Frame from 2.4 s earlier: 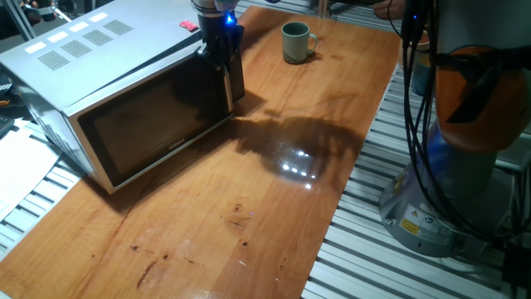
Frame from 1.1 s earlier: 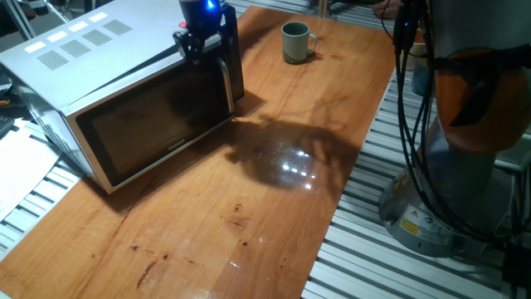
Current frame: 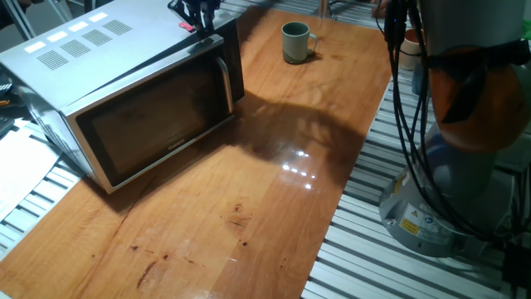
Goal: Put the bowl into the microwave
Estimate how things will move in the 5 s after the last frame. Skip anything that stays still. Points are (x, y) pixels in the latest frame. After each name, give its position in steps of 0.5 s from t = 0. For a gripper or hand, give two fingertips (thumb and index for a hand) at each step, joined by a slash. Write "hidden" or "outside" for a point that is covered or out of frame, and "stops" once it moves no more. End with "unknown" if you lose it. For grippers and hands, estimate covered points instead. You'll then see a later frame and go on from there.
black gripper: (202, 38)/(211, 32) (202, 40)/(206, 37) (202, 42)/(206, 40) (204, 50)/(208, 48) (207, 57)/(212, 54) (207, 59)/(213, 56) (205, 59)/(211, 57) (205, 60)/(210, 58) stops
hand on the right: (376, 8)/(373, 15) outside (241, 4)/(251, 25) (238, 30)/(248, 56) (238, 47)/(245, 76) (238, 49)/(245, 79) (236, 47)/(244, 76) (235, 44)/(241, 73) (233, 41)/(238, 69) (232, 39)/(235, 67) (229, 37)/(233, 64)

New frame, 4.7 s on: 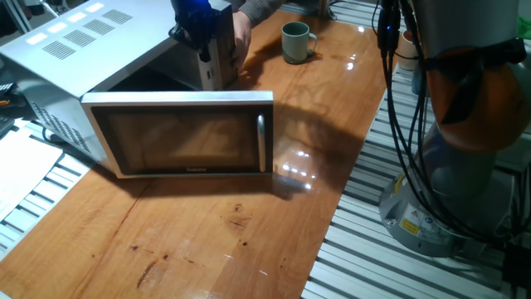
hand on the right: (231, 38)/(235, 66) (228, 36)/(231, 63) (228, 37)/(231, 65) (228, 36)/(233, 63) (230, 36)/(234, 64) (232, 37)/(235, 66) (232, 38)/(235, 67) (232, 38)/(235, 67) (232, 38)/(235, 67) (231, 36)/(233, 64) (227, 31)/(230, 54)

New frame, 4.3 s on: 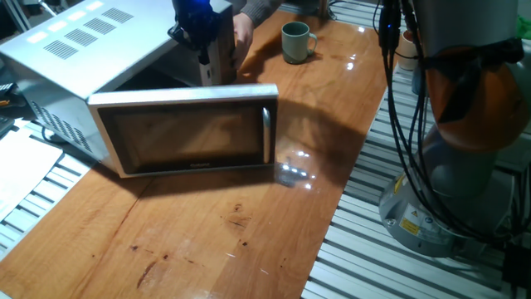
black power cord: (52, 136) (51, 138) (49, 139) (47, 142) (43, 146) (42, 145) (46, 140) stops
hand on the right: (232, 38)/(235, 67) (228, 33)/(231, 58) (225, 28)/(228, 49) (222, 25)/(226, 43) outside outside outside outside outside outside (227, 15)/(231, 32)
hand on the left: outside outside outside (39, 139)/(42, 146) (31, 143)/(33, 152) (29, 137)/(31, 146) (43, 127)/(42, 136) (41, 125)/(41, 135) outside outside outside

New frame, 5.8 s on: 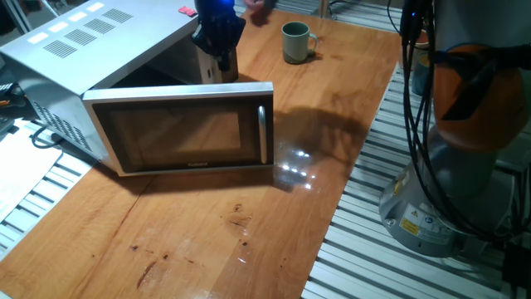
green mug: (296, 42) (296, 42) (296, 42) (296, 42) (296, 42) (295, 42) (290, 41) (284, 40) (280, 39) (277, 40) (274, 40)
black gripper: (222, 71)/(227, 69) (222, 71)/(227, 69) (224, 82)/(229, 80) (224, 83)/(229, 80) (223, 81)/(228, 78) (223, 78)/(228, 75) (227, 73)/(233, 70) (232, 68)/(237, 65) (236, 63)/(242, 61) (240, 58)/(246, 56) (245, 54)/(251, 52)
hand on the right: (247, 2)/(253, 11) (272, 2)/(278, 7) (274, 2)/(281, 7) (293, 7)/(298, 16) (315, 12)/(318, 26) (330, 17)/(331, 36) (315, 25)/(317, 40) (300, 33)/(303, 44) (293, 37)/(296, 46) (290, 39)/(294, 47) (288, 41)/(292, 47)

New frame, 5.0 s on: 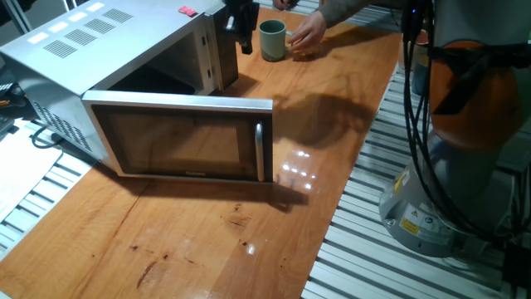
black gripper: (245, 54)/(251, 52) (249, 50)/(255, 48) (250, 48)/(256, 47) (250, 48)/(256, 47) (250, 48)/(256, 47) (250, 48)/(255, 47) (250, 48)/(255, 47) (250, 48)/(255, 47) (250, 48)/(255, 47) (255, 33)/(260, 32) (271, 34)/(276, 32)
hand on the right: (288, 41)/(292, 47) (291, 40)/(293, 47) (294, 39)/(294, 46) (295, 38)/(295, 45) (297, 38)/(298, 44) (295, 39)/(298, 45) (287, 40)/(290, 47) (281, 45)/(284, 52) (283, 41)/(282, 52) (286, 42)/(285, 55) (287, 28)/(287, 46)

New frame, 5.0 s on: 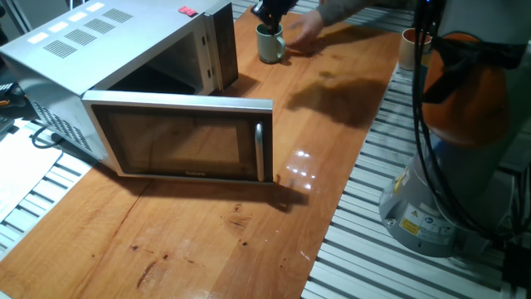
black gripper: (271, 34)/(276, 32) (277, 25)/(282, 24) (281, 20)/(286, 19) (282, 17)/(288, 16) (280, 16)/(286, 14) (278, 21)/(284, 19) (275, 26)/(284, 24) (272, 31)/(284, 28) (271, 37)/(281, 34) (271, 42)/(280, 40) (272, 46)/(280, 43)
hand on the right: (287, 28)/(287, 46) (283, 27)/(284, 40) (282, 30)/(284, 42) (283, 34)/(286, 49) (279, 40)/(281, 55) (272, 58)/(274, 67) (278, 52)/(277, 64) (283, 47)/(279, 60) (291, 46)/(288, 55) stops

